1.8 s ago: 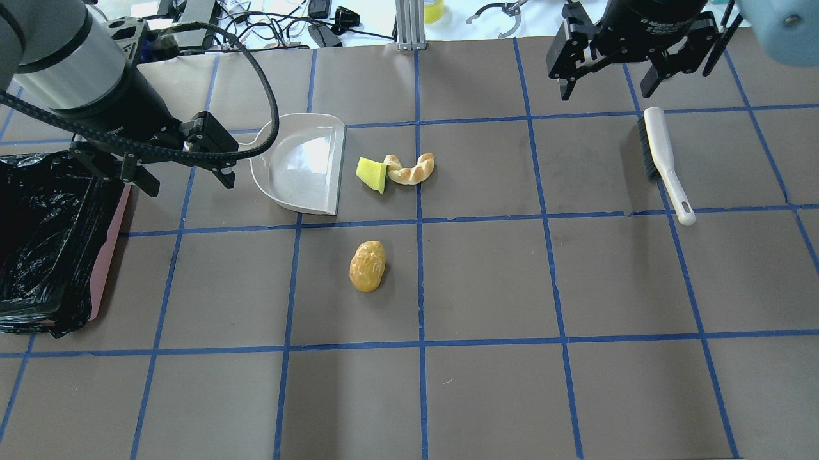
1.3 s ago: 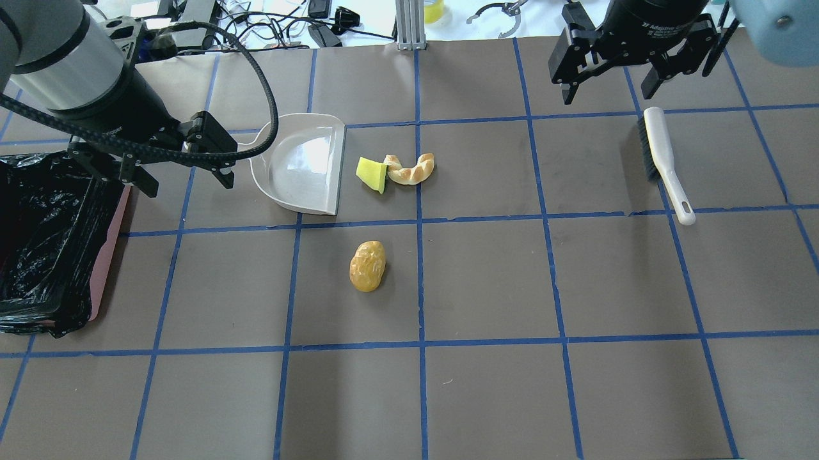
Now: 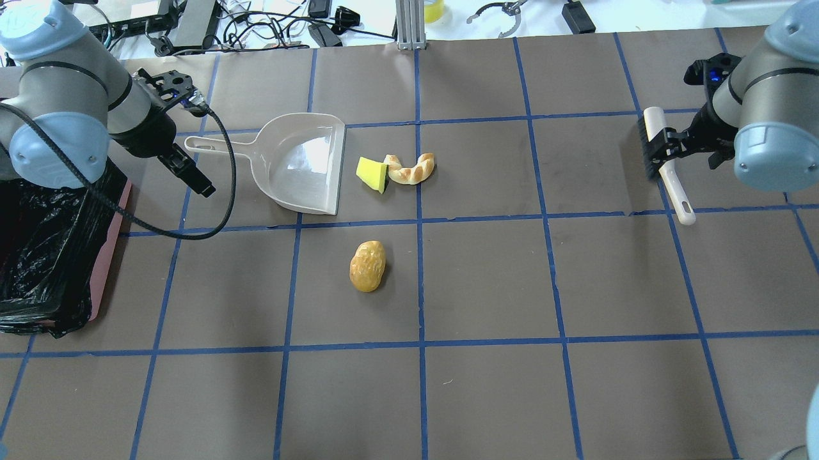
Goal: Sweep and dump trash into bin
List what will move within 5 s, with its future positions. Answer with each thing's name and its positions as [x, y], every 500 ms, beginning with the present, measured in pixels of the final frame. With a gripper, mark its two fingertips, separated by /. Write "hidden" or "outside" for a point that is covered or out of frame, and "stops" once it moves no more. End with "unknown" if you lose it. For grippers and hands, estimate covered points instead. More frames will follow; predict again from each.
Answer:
white hand brush with black bristles: [664, 162] [664, 162] [664, 162] [664, 162] [665, 162] [665, 157] [661, 143] [605, 133] [530, 147] [475, 169] [447, 180]
robot's left gripper: [184, 165]/[212, 193] [200, 130]/[206, 170] [212, 126]/[213, 163] [219, 133]/[219, 167] [222, 143]/[222, 164] [221, 145]/[221, 159] [224, 143]/[223, 158] [236, 147]/[234, 161] stops
robot's right gripper: [656, 166]/[709, 165] [656, 180]/[704, 179] [655, 196]/[698, 196] [660, 198]/[691, 198] [667, 201]/[689, 201] [671, 197]/[685, 197] [668, 183]/[682, 182] [616, 169]/[630, 168] [525, 182]/[540, 182] [471, 209]/[484, 209] [441, 222]/[455, 223]

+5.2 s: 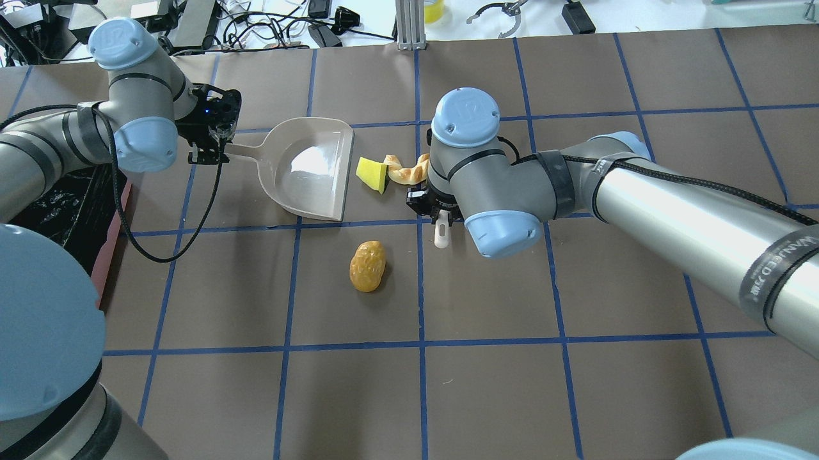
white dustpan: [292, 166] [292, 165] [292, 165] [292, 165] [292, 165] [286, 174] [274, 192] [277, 239] [280, 270] [276, 272] [272, 274]
white hand brush with black bristles: [439, 183] [402, 183] [367, 185] [341, 185] [329, 177] [347, 173] [389, 173] [413, 229] [411, 276] [378, 271] [344, 263]
yellow sponge piece: [371, 174] [354, 180] [333, 188] [312, 199] [309, 200] [305, 209] [299, 225] [305, 275] [309, 308] [306, 309] [301, 308]
croissant: [409, 170] [381, 172] [351, 174] [325, 175] hidden hidden [306, 203] [312, 247] [316, 279] [304, 286] [291, 293]
robot's left gripper: [231, 148]/[227, 162] [230, 147]/[227, 161] [229, 146]/[226, 160] [229, 146]/[226, 160] [229, 145]/[226, 160] [220, 144]/[217, 159] [205, 166]/[202, 181] [207, 226]/[203, 243] [209, 250]/[205, 267] [198, 253]/[194, 270] [199, 256]/[195, 272]
robot's right gripper: [434, 221]/[448, 222] [399, 222]/[412, 224] [365, 221]/[378, 224] [331, 221]/[343, 225] [313, 211]/[326, 216] [336, 204]/[349, 208] [389, 213]/[405, 216] [423, 276]/[439, 279] [406, 307]/[421, 310] [375, 316]/[390, 318] [333, 305]/[346, 308]

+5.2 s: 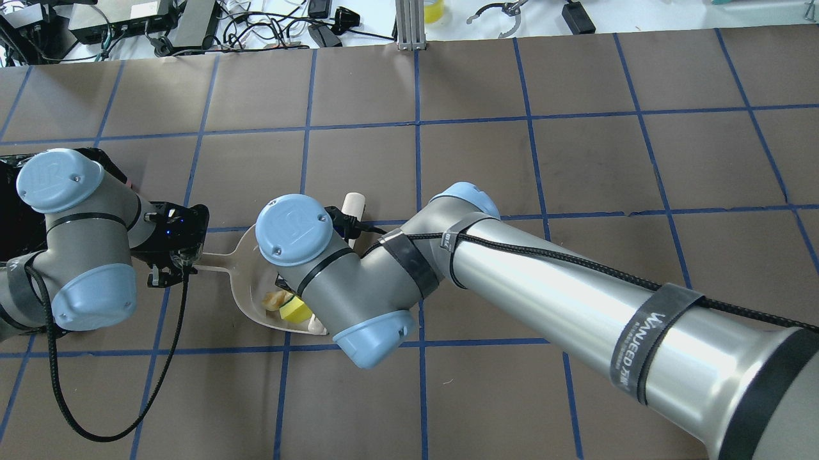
white dustpan: [270, 275] [270, 272] [270, 270] [267, 262] [214, 222] [132, 190] [48, 202] [5, 220] [1, 224] hidden hidden
white hand brush with black bristles: [333, 261] [335, 245] [337, 229] [356, 202] [463, 148] [580, 112] [653, 120] [667, 140] [664, 149] [663, 153] [660, 155]
yellow sponge piece: [299, 308] [302, 305] [305, 302] [304, 293] [255, 246] [179, 206] [83, 215] [18, 233] hidden [22, 231] [19, 224]
croissant: [287, 295] [283, 292] [280, 289] [275, 279] [225, 243] [148, 215] [59, 232] [1, 254] hidden [18, 246] [32, 236]
golden potato: hidden hidden hidden [292, 238] [247, 196] [174, 163] [75, 174] [12, 192] hidden [63, 215] [81, 205]
robot's left gripper: [200, 256]/[196, 272] [200, 255]/[197, 272] [201, 254]/[197, 271] [198, 247]/[194, 263] [157, 194]/[154, 212] [53, 188]/[51, 206] outside outside outside outside outside
robot's right gripper: [321, 301]/[335, 304] [291, 294]/[305, 299] [299, 284]/[313, 286] [344, 247]/[359, 248] [451, 189]/[467, 189] [588, 148]/[603, 148] [667, 154]/[681, 154] [672, 178]/[685, 177] [669, 186]/[682, 186] stops

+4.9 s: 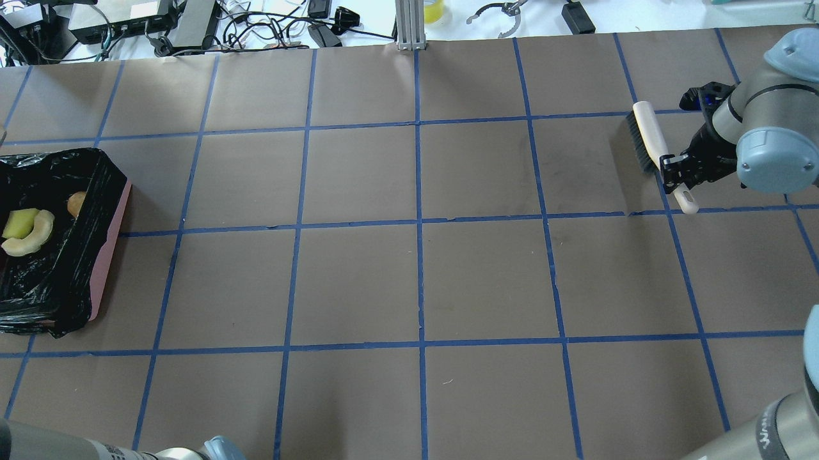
white dustpan: hidden hidden hidden [236, 127] [273, 159] [278, 159] [283, 160] stops
robot's left gripper: outside outside [71, 70]/[70, 89] [182, 115]/[180, 130] [214, 147]/[210, 160] [222, 146]/[218, 160] [222, 142]/[219, 156] [224, 143]/[221, 157] [227, 144]/[224, 158] [223, 122]/[221, 159] [199, 125]/[213, 162]
robot's right gripper: [666, 191]/[680, 190] [667, 190]/[682, 190] [664, 189]/[690, 189] [665, 184]/[702, 182] [659, 148]/[713, 144] [616, 128]/[674, 119] [579, 124]/[642, 116] stops

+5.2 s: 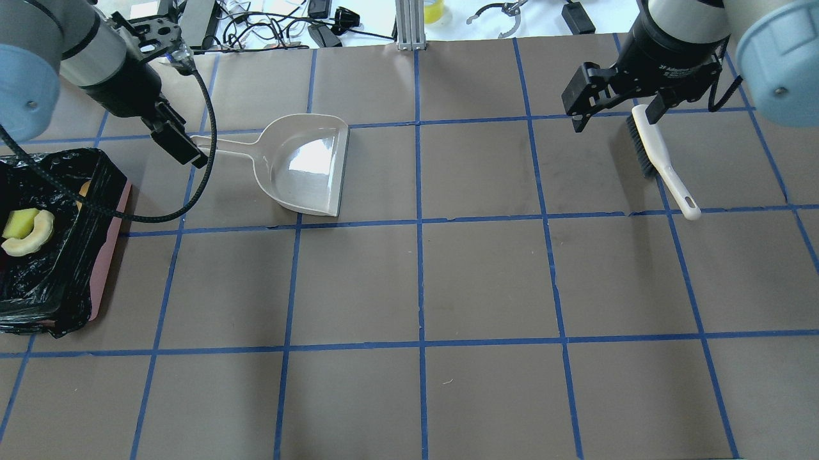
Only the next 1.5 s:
robot's left gripper: [184, 130]/[206, 164] [156, 162]/[209, 180] [182, 153]/[247, 157] [191, 141]/[257, 143]

